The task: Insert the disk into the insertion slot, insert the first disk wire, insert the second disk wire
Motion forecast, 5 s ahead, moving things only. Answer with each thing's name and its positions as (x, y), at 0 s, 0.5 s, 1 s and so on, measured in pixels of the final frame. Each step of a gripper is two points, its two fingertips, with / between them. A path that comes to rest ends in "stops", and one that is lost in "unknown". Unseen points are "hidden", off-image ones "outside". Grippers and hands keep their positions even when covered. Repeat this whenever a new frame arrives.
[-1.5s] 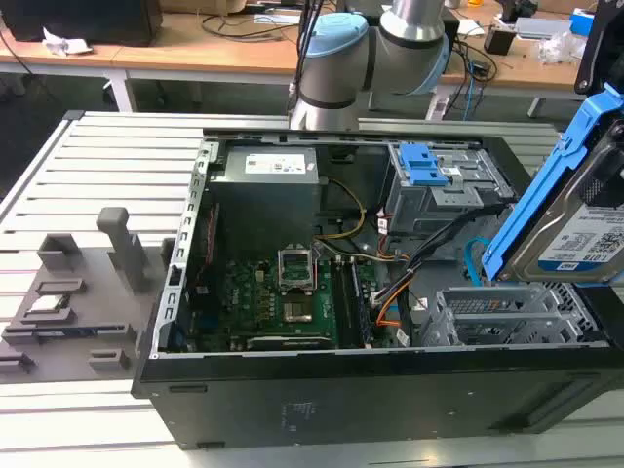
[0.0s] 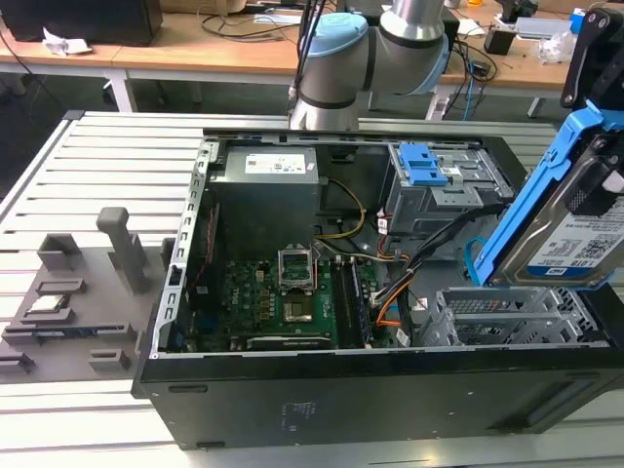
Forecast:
hard disk in blue caddy: (577, 203) (570, 204) (563, 205) (555, 205) (548, 206) (544, 213) (542, 224) (536, 235) (533, 242) (530, 247) (527, 252)
black two-finger gripper: (583, 210)/(575, 195) (576, 210)/(568, 196) (568, 211)/(561, 196) (560, 212)/(554, 197) (553, 212)/(547, 198) (549, 220)/(544, 205) (548, 231)/(542, 216) (541, 241)/(535, 226) (536, 247)/(530, 232) (532, 250)/(527, 236) (529, 254)/(523, 239)

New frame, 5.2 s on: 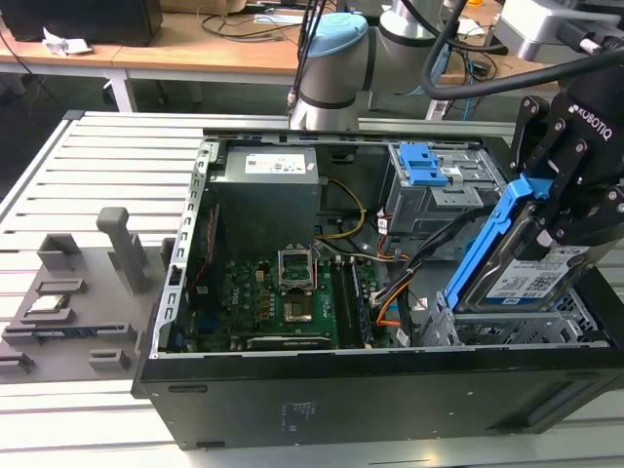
hard disk in blue caddy: (526, 254) (523, 259) (520, 264) (518, 269) (515, 273) (511, 277) (508, 281) (506, 284) (499, 299) (492, 315) (485, 330)
black two-finger gripper: (527, 255)/(522, 241) (525, 260)/(519, 245) (522, 264)/(517, 249) (520, 268)/(515, 254) (517, 272)/(512, 257) (514, 276)/(509, 261) (511, 279)/(507, 264) (509, 283)/(504, 268) (511, 286)/(500, 260) (513, 289)/(496, 253) (515, 293)/(492, 245)

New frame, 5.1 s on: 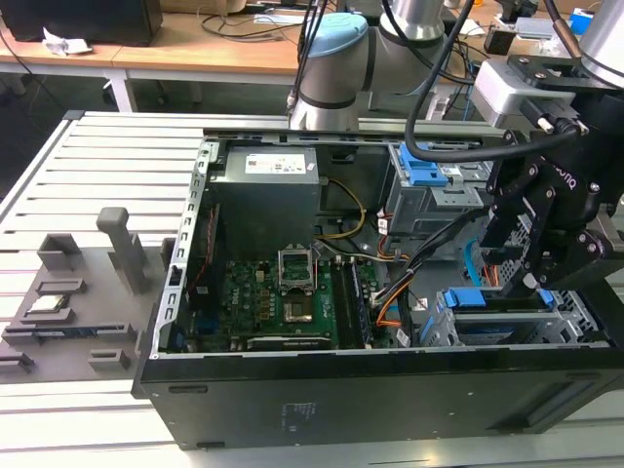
black two-finger gripper: (516, 293)/(491, 244) (508, 280)/(497, 260) (504, 274)/(500, 267) (503, 274)/(500, 269) (503, 280)/(500, 275) (506, 282)/(503, 277) (510, 282)/(507, 277) (514, 283)/(511, 278) (518, 281)/(515, 276) (522, 274)/(519, 269) (527, 267)/(524, 262)

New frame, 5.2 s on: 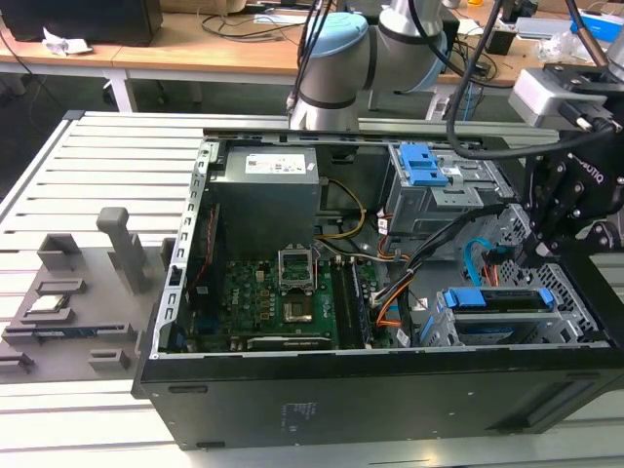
black two-finger gripper: (528, 264)/(526, 259) (530, 266)/(521, 256) (531, 268)/(517, 253) (530, 269)/(513, 251) (526, 267)/(510, 251) (521, 266)/(507, 251) (517, 266)/(506, 252) (517, 269)/(508, 257) (518, 273)/(511, 263) (519, 276)/(513, 269) (522, 281)/(517, 274)

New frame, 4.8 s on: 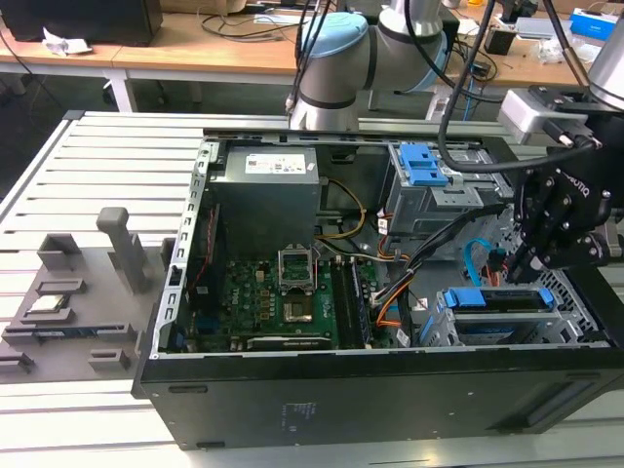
black two-finger gripper: (521, 280)/(516, 273) (523, 283)/(518, 276) (523, 286)/(518, 279) (523, 290)/(518, 283) (524, 290)/(519, 284) stops

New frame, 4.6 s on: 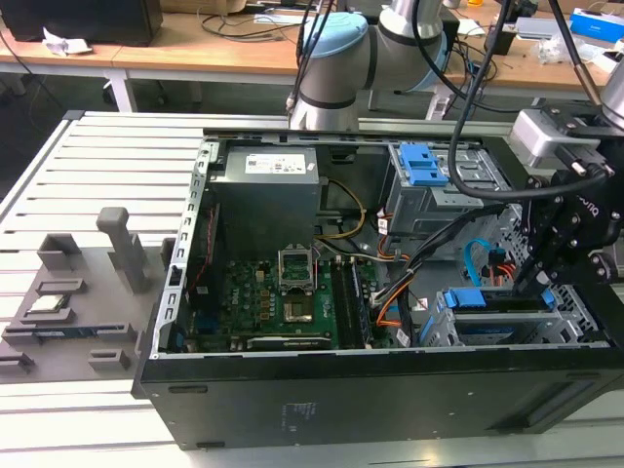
black two-finger gripper: (527, 294)/(522, 288) (526, 295)/(521, 288) (526, 295)/(521, 288) (525, 295)/(520, 288) (525, 295)/(520, 289) (525, 296)/(519, 287) (526, 298)/(517, 283) (536, 279)/(528, 266) (544, 267)/(536, 254) (545, 263)/(538, 252) (547, 260)/(539, 249)

